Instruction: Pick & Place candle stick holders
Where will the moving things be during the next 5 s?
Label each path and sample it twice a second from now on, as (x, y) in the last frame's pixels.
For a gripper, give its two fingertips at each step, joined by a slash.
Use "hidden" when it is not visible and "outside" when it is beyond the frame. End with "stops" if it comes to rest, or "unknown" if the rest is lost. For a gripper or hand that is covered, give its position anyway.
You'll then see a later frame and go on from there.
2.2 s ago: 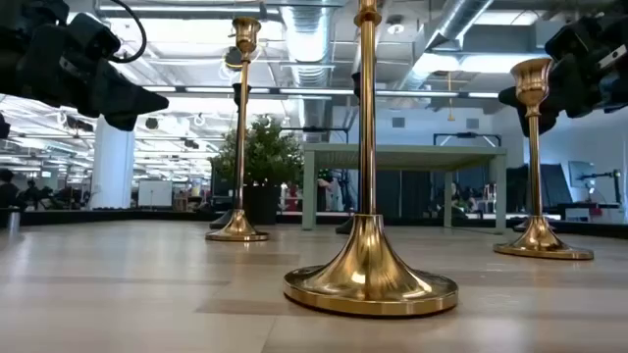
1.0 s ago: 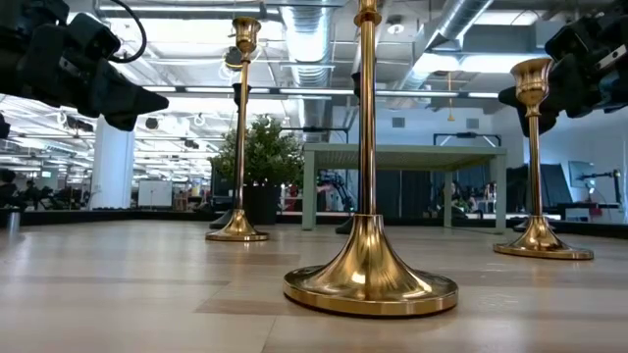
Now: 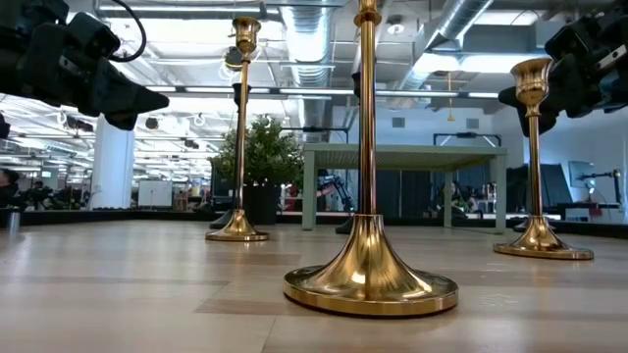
robot's left gripper: (166, 105)/(165, 104) (166, 104)/(165, 104) (167, 101)/(166, 100) (170, 89)/(169, 89) (170, 87)/(170, 86) (171, 84)/(171, 84) (171, 84)/(170, 84) (177, 102)/(176, 101) (191, 111)/(181, 106) (226, 145)/(217, 140) (246, 161)/(238, 155)

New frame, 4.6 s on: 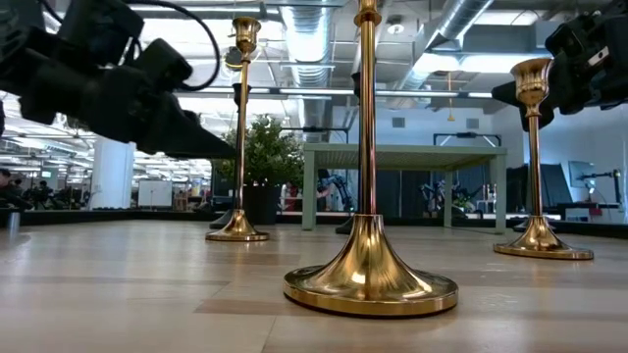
gold candlestick holder: (240, 131) (240, 131) (240, 131) (241, 130) (246, 117) (263, 78) (289, 36) (294, 28) (310, 44) (323, 64) (326, 77)
robot's left gripper: (234, 148)/(225, 143) (248, 163)/(240, 158) (249, 160)/(245, 157) (248, 158)/(247, 157) (252, 145)/(252, 145) (269, 95)/(269, 93) (299, 48)/(300, 46) (297, 47)/(298, 47) (326, 65)/(327, 65) (331, 101)/(332, 101) (337, 103)/(337, 102)

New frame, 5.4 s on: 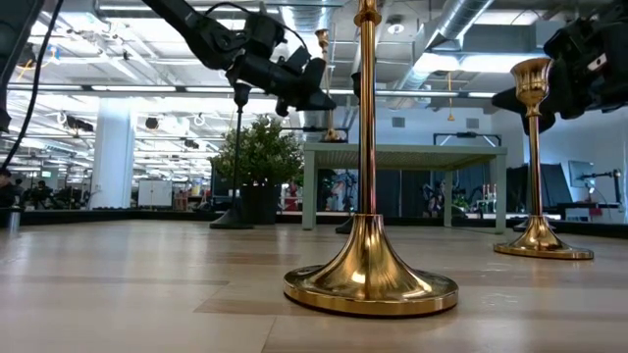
gold candlestick holder: (328, 87) (331, 93) (335, 99) stops
robot's left gripper: (336, 110)/(337, 110) (342, 126)/(343, 126) (341, 127)/(344, 125) (339, 125)/(346, 121) (329, 100)/(337, 94) (318, 68)/(324, 59) (297, 29)/(297, 26) (258, 12)/(258, 12) (237, 19)/(237, 19) (225, 7)/(225, 7) (223, 7)/(223, 7)
robot's right gripper: (492, 103)/(492, 103) (492, 105)/(492, 105) (492, 105)/(492, 105) (492, 105)/(492, 105) (492, 105)/(492, 105) (493, 105)/(493, 105) (522, 38)/(522, 38) (527, 16)/(527, 16) (497, 55)/(497, 55) (485, 60)/(485, 60) outside

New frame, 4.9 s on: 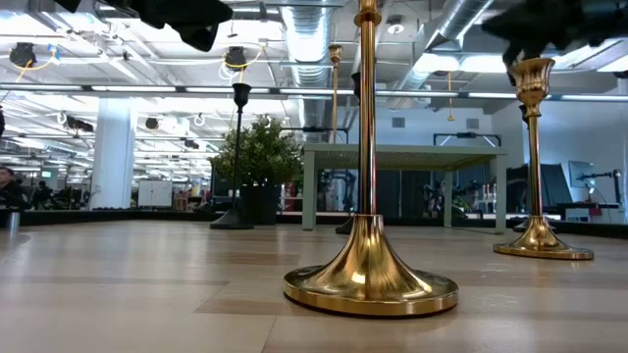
robot's left gripper: (224, 7)/(223, 6) (224, 7)/(223, 7) (225, 15)/(225, 14) (238, 48)/(237, 48) (238, 70)/(238, 70) (235, 95)/(235, 95) (233, 98)/(233, 98) (239, 77)/(238, 77) (231, 91)/(231, 91) (183, 52)/(183, 52) (93, 2)/(93, 2)
robot's right gripper: (482, 21)/(482, 21) outside outside (464, 7)/(464, 7) (402, 49)/(402, 49) (391, 94)/(391, 94) (381, 95)/(381, 96) (380, 93)/(381, 97) (381, 93)/(381, 97) (386, 75)/(384, 81) (391, 61)/(389, 69)

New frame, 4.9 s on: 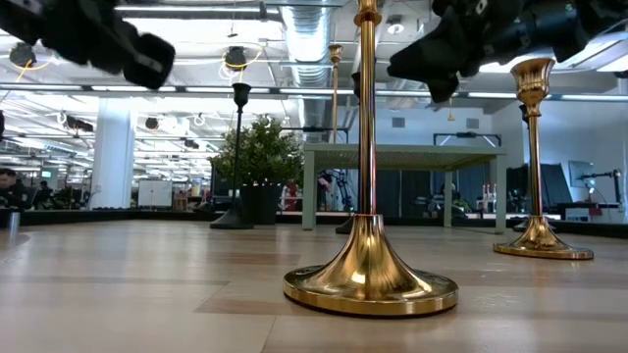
robot's left gripper: (118, 38)/(118, 38) outside outside outside outside outside outside outside outside outside (223, 46)/(221, 44)
robot's right gripper: (390, 63)/(388, 71) (390, 54)/(388, 62) (389, 50)/(387, 59) (388, 52)/(386, 60) (385, 58)/(384, 67) (386, 55)/(385, 64) (387, 54)/(385, 63) (387, 54)/(385, 63) (387, 54)/(385, 63) (387, 54)/(385, 62) (399, 15)/(395, 24)

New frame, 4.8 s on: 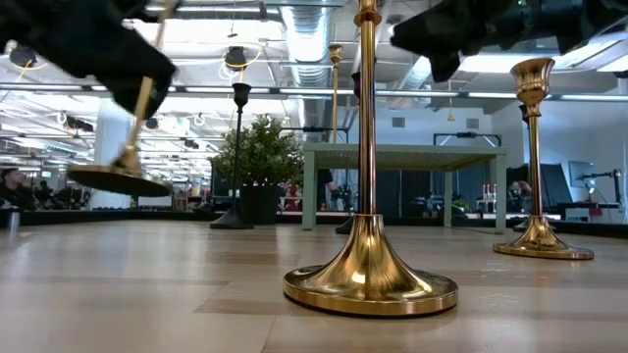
gold candlestick holder: (150, 71) (273, 62) (316, 66) (339, 74) (347, 78) (356, 75) (374, 69) (393, 62) (411, 55) (406, 65) (394, 80)
robot's left gripper: (167, 54)/(165, 52) (294, 50)/(294, 49) (350, 75)/(350, 74) (357, 69)/(357, 68) (357, 68)/(357, 68) (355, 72)/(356, 69) (339, 44)/(340, 36) (288, 41)/(286, 30) (285, 46)/(283, 36) (283, 44)/(281, 37) (257, 20)/(255, 17)
robot's right gripper: (394, 31)/(392, 39) outside/(391, 5) (379, 13)/(376, 27) (355, 22)/(353, 36) (331, 29)/(331, 36) (341, 13)/(341, 13) (369, 27)/(369, 27) outside (408, 22)/(408, 23) (394, 46)/(395, 46) (378, 59)/(378, 59)

